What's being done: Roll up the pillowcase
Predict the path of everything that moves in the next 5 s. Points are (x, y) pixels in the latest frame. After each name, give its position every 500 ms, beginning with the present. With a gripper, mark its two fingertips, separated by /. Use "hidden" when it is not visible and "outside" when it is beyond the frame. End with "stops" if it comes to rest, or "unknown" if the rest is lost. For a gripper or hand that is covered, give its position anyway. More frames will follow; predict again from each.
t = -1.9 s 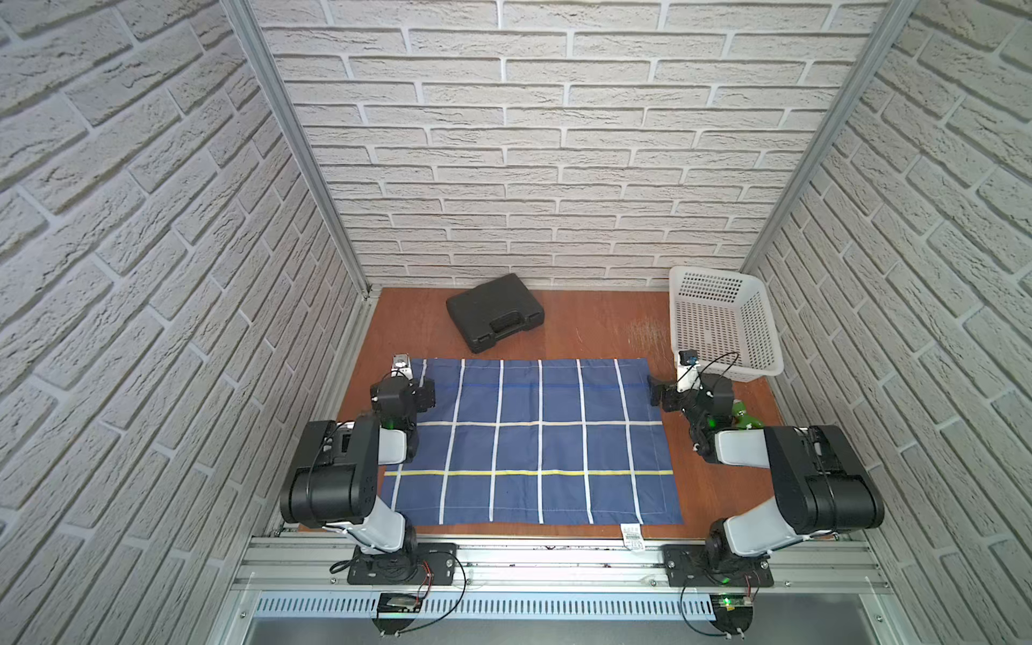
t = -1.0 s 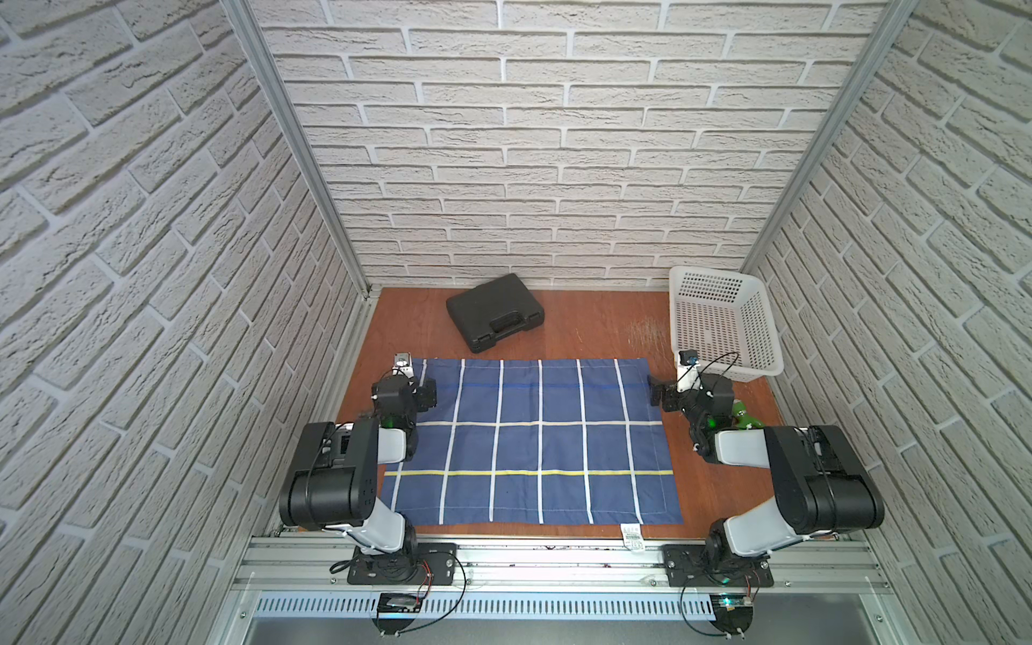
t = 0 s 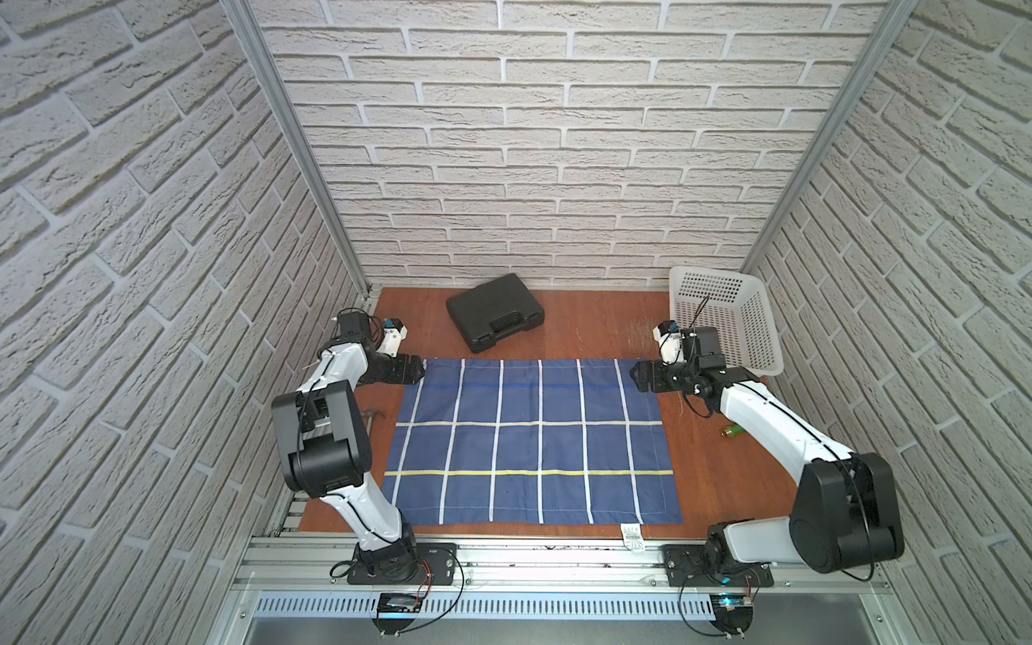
blue checked pillowcase: (531, 442) (531, 442) (531, 442) (529, 441) (526, 440) (524, 439) (523, 428) (524, 408) (526, 394) (529, 398) (530, 422)
robot's left gripper: (394, 373)/(424, 374) (405, 361)/(429, 364) (415, 358)/(430, 361) (418, 359)/(418, 359) (412, 363)/(412, 363) (410, 363)/(411, 363) (404, 342)/(404, 342) (399, 329)/(399, 329) (396, 318)/(397, 318) (399, 340)/(400, 340) (391, 376)/(391, 376)
robot's right gripper: (630, 373)/(662, 370) (625, 364)/(656, 366) (625, 361)/(656, 363) (624, 367)/(652, 369) (622, 358)/(641, 361) (629, 358)/(630, 358) (633, 334)/(634, 334) (641, 319)/(641, 319) (647, 305)/(648, 305) (656, 325)/(657, 325) (671, 374)/(672, 373)

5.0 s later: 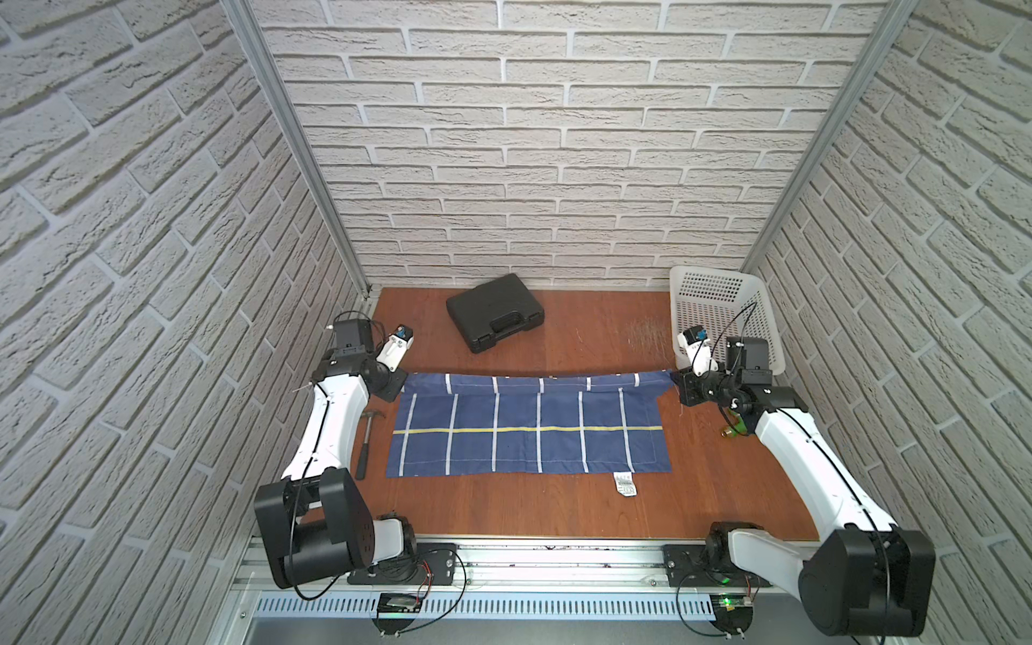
robot's left gripper: (391, 379)/(391, 379) (391, 417)/(391, 417) (398, 438)/(398, 438) (392, 446)/(392, 446) (395, 447)/(395, 448) (394, 450)/(394, 450) (385, 446)/(394, 457) (405, 440)/(416, 455) (411, 458)/(421, 476) (397, 437)/(413, 461) (500, 395)/(514, 421)
robot's right gripper: (672, 376)/(673, 376) (678, 419)/(679, 419) (679, 440)/(679, 439) (675, 445)/(675, 445) (673, 453)/(673, 453) (675, 466)/(676, 464) (676, 473)/(683, 451) (646, 469)/(650, 445) (663, 483)/(665, 456) (661, 460)/(673, 432) (653, 425)/(683, 425)

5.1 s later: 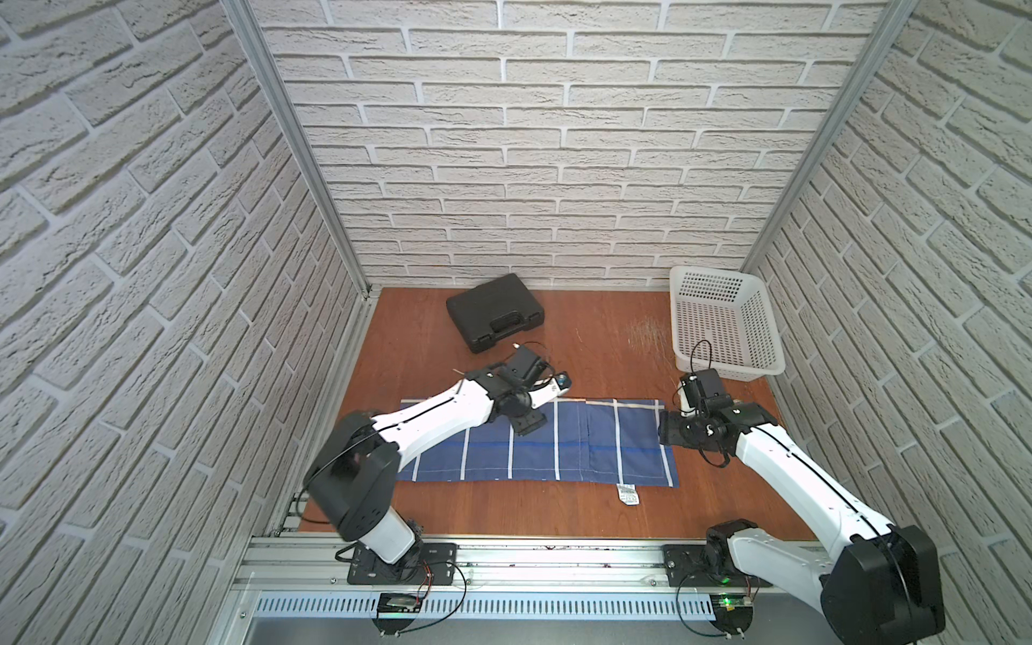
robot's left gripper: (527, 397)/(539, 423) (603, 408)/(611, 430) (618, 415)/(624, 433) (617, 414)/(623, 432) (616, 414)/(622, 430) (616, 412)/(622, 428) (609, 407)/(618, 423) (600, 387)/(612, 402) (607, 387)/(619, 402) (638, 405)/(647, 417) (637, 408)/(644, 418)
robot's right gripper: (659, 432)/(689, 436) (661, 438)/(684, 449) (655, 433)/(673, 442) (649, 420)/(662, 429) (646, 417)/(653, 422) (647, 422)/(650, 425) (641, 423)/(644, 425) (629, 413)/(632, 415) (651, 414)/(664, 420) (660, 415)/(675, 422) (652, 408)/(667, 417)

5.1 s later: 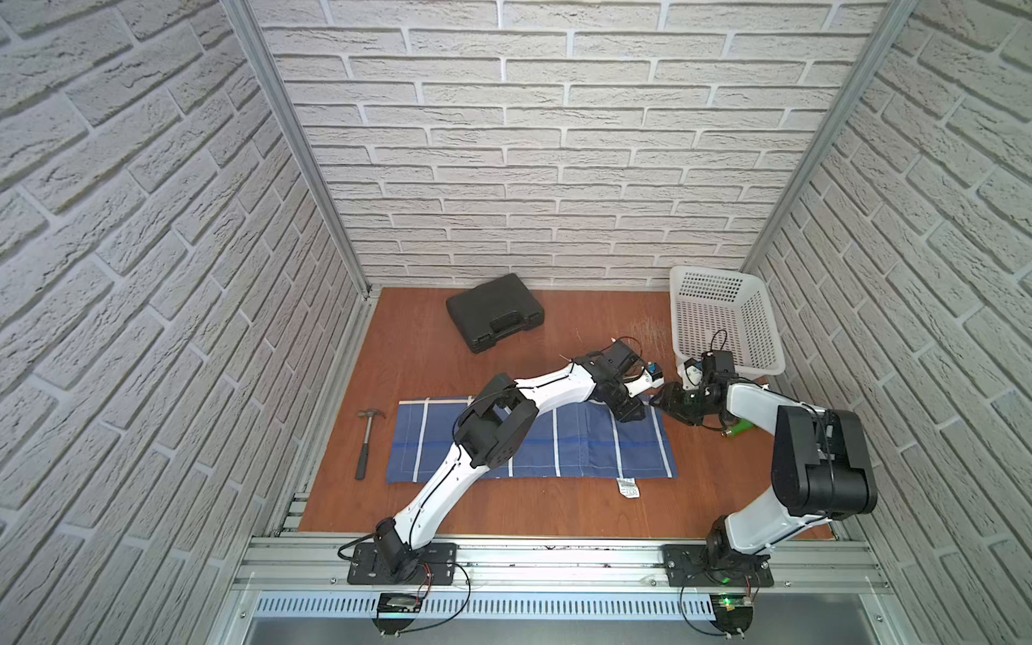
blue checked pillowcase: (529, 439) (529, 439) (529, 439) (529, 439) (528, 439) (526, 439) (522, 439) (516, 440) (510, 440) stops
robot's left gripper: (636, 408)/(643, 418) (634, 407)/(641, 416) (633, 406)/(639, 415) (632, 406)/(638, 415) (632, 407)/(638, 416) (631, 407)/(637, 416) (629, 405)/(635, 414) (617, 391)/(625, 400) (580, 369)/(591, 376) (567, 369)/(579, 374) (575, 372)/(586, 375)
robot's right gripper: (650, 403)/(664, 412) (641, 394)/(653, 401) (640, 406)/(648, 411) (654, 420)/(668, 427) (647, 437)/(662, 445) (638, 420)/(646, 427) (639, 418)/(641, 420) (636, 423)/(637, 423) (619, 422)/(620, 422) (602, 434)/(603, 433) (589, 441)/(593, 439)

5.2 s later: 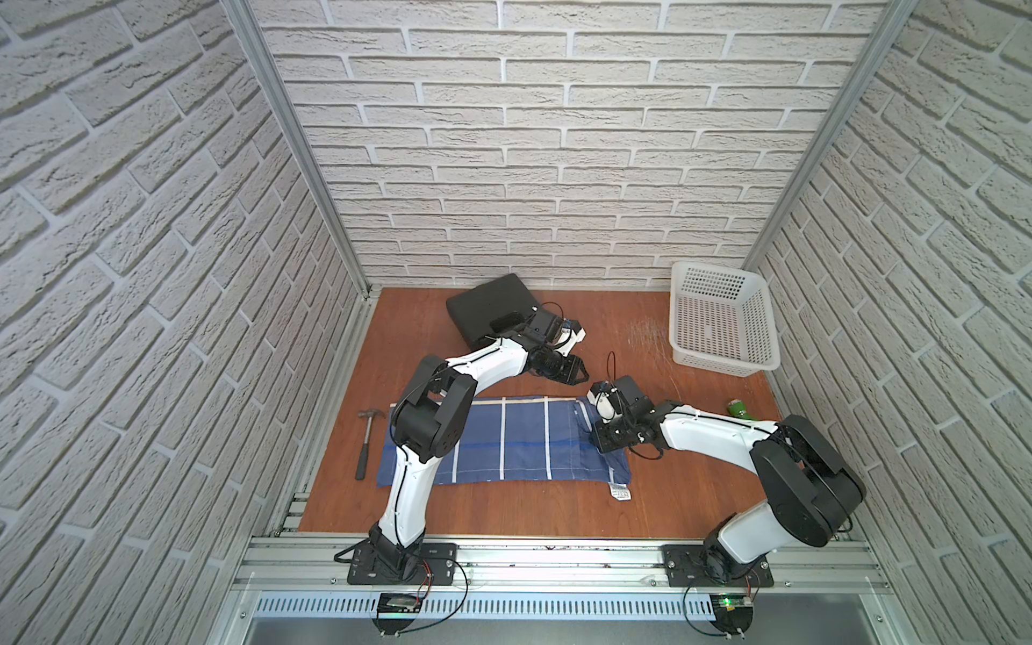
robot's left gripper: (577, 376)/(589, 379) (577, 390)/(589, 394) (579, 398)/(586, 402) (586, 400)/(586, 400) (592, 390)/(592, 390) (587, 391)/(587, 392) (582, 394)/(583, 395) (587, 389)/(590, 391) (582, 382)/(594, 389) (591, 382)/(604, 391) (588, 408)/(598, 415)
robot's right gripper: (589, 441)/(594, 440) (590, 431)/(591, 431) (589, 432)/(590, 432) (589, 432)/(590, 432) (596, 418)/(605, 416) (598, 446)/(602, 444) (595, 460)/(598, 459) (595, 456)/(600, 454) (607, 424)/(622, 426) (602, 418)/(614, 423) (603, 419)/(607, 422)

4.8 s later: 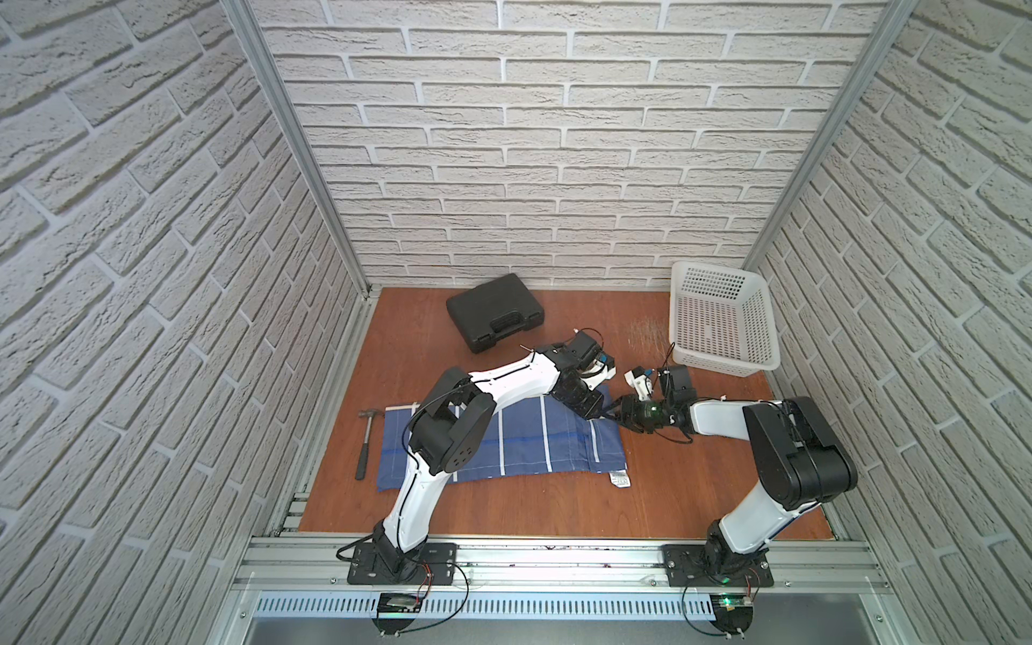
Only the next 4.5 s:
robot's left gripper: (590, 409)/(600, 415) (585, 406)/(595, 412) (569, 388)/(584, 396) (525, 400)/(541, 406) (512, 407)/(528, 412) (514, 405)/(530, 410) (521, 408)/(538, 413) (548, 421)/(564, 428) (555, 428)/(573, 436) (557, 426)/(575, 434)
robot's right gripper: (600, 414)/(608, 419) (606, 418)/(607, 418) (622, 418)/(624, 418) (616, 416)/(621, 415) (589, 419)/(595, 418) (563, 422)/(573, 421) (563, 400)/(579, 402) (570, 401)/(575, 402) (578, 384)/(592, 387) (593, 431)/(609, 437)

